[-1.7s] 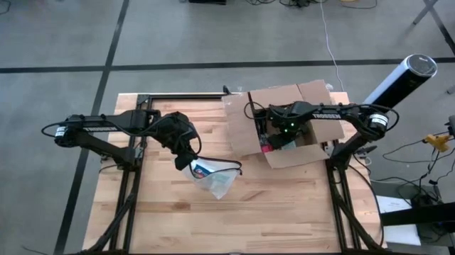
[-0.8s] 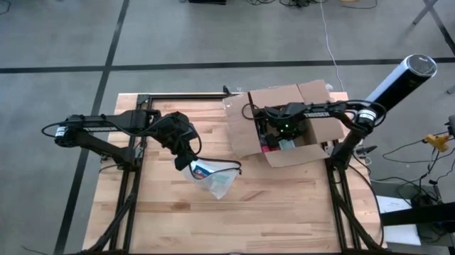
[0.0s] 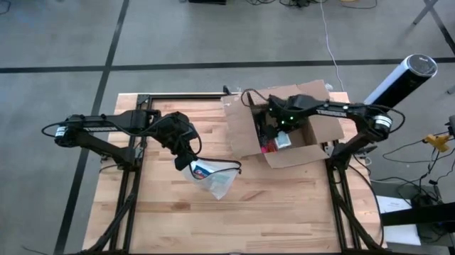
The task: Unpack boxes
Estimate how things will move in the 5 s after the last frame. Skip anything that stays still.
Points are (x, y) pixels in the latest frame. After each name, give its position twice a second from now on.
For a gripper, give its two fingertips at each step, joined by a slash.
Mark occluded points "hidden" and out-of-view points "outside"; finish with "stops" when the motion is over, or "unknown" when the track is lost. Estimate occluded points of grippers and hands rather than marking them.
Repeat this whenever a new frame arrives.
translucent zipper pouch: (212, 176) (212, 176) (211, 175) (208, 169) (204, 164) (200, 162) (197, 161) (206, 166) stops
small teal and white box: (282, 139) (253, 124) (227, 127) (211, 142) (205, 149) (204, 150) (203, 150) (212, 171) stops
robot's left gripper: (197, 159)/(197, 159) (197, 159)/(197, 159) (197, 158)/(197, 158) (194, 151)/(194, 151) (194, 148)/(194, 148) stops
robot's right gripper: (271, 137)/(282, 133) (244, 114)/(252, 110) (220, 126)/(225, 121) (207, 149)/(207, 139) (198, 158)/(196, 148) (195, 153)/(197, 142) (197, 155)/(200, 141) (198, 151)/(200, 137) (237, 130)/(243, 118) (266, 135)/(274, 129) (257, 141)/(266, 136)

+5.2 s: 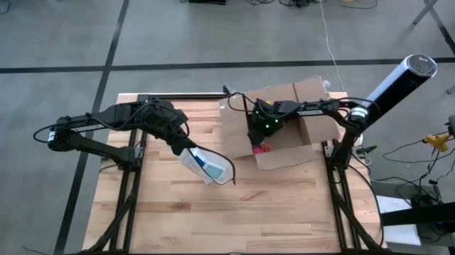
black item in plastic wrapper: (255, 131) (252, 130) (266, 138) (275, 143) (276, 144) (276, 143) (276, 139) (260, 144) (240, 150) (219, 157) (216, 163)
robot's right gripper: (254, 143)/(261, 138) (257, 134)/(257, 134) (266, 128)/(266, 128) (269, 129)/(270, 129) (270, 146)/(272, 138) (269, 148)/(272, 141) (270, 140)/(270, 139) (251, 116)/(251, 116) (222, 124)/(222, 124) (213, 158)/(213, 157) (210, 166)/(210, 165)

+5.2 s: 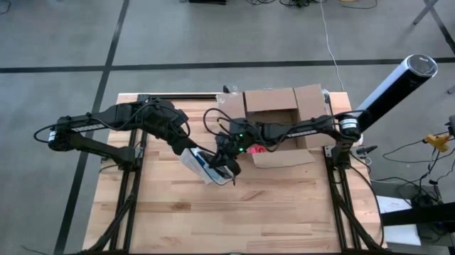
open cardboard box: (276, 129) (276, 129) (276, 129) (276, 129) (278, 127) (278, 127) (279, 121) stops
translucent zipper pouch: (207, 166) (204, 161) (201, 159) (200, 158) (205, 160) (208, 165) stops
robot's right gripper: (209, 166)/(209, 166) (203, 157)/(203, 156) (203, 158)/(202, 155) (205, 156)/(203, 146) (227, 132)/(228, 122) (252, 126)/(255, 118) (257, 113)/(261, 104) (259, 95)/(265, 86) (264, 86)/(270, 77) (270, 80)/(276, 72) (266, 90)/(271, 83)

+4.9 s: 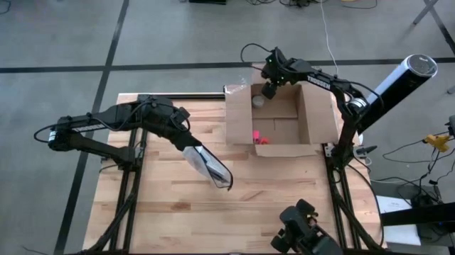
open cardboard box: (280, 118) (281, 126) (280, 130) (278, 133) (278, 133) (278, 131) stops
small white-capped bottle: (258, 102) (258, 109) (254, 115) (250, 120) (250, 120) (250, 120) (248, 120) (251, 122) (253, 125) (251, 125) (249, 125)
robot's right gripper: (267, 87)/(272, 80) (267, 99)/(271, 93) (265, 103)/(269, 97) (262, 104)/(265, 98) (256, 122)/(258, 116) (251, 116)/(256, 110) (244, 125)/(249, 118) (245, 125)/(251, 118) (251, 130)/(256, 122) (245, 127)/(251, 119) (245, 130)/(250, 123)

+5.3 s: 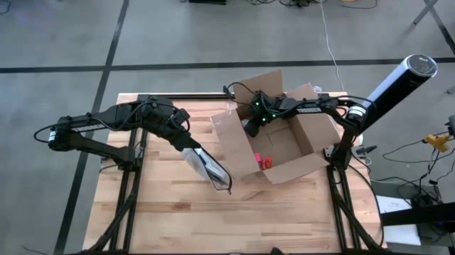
robot's right gripper: (246, 129)/(249, 124) (245, 124)/(248, 121) (242, 126)/(248, 119) (242, 131)/(247, 124) (243, 132)/(247, 125) (254, 132)/(258, 126) (244, 121)/(248, 115) (248, 123)/(251, 119) (261, 129)/(263, 125) (253, 126)/(257, 121) (250, 133)/(256, 125)

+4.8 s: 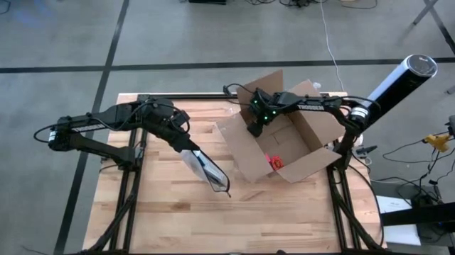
small white-capped bottle: hidden hidden hidden (263, 125) (264, 124) (267, 122) (266, 124) (266, 126) (266, 125) (256, 127) (241, 132)
robot's right gripper: (251, 131)/(256, 124) (251, 134)/(257, 125) (252, 132)/(258, 123) (255, 132)/(263, 122) (257, 132)/(267, 121) (259, 126)/(268, 114) (260, 130)/(270, 119) (261, 133)/(269, 125) (263, 132)/(269, 125) (255, 127)/(260, 121) (235, 143)/(235, 135)

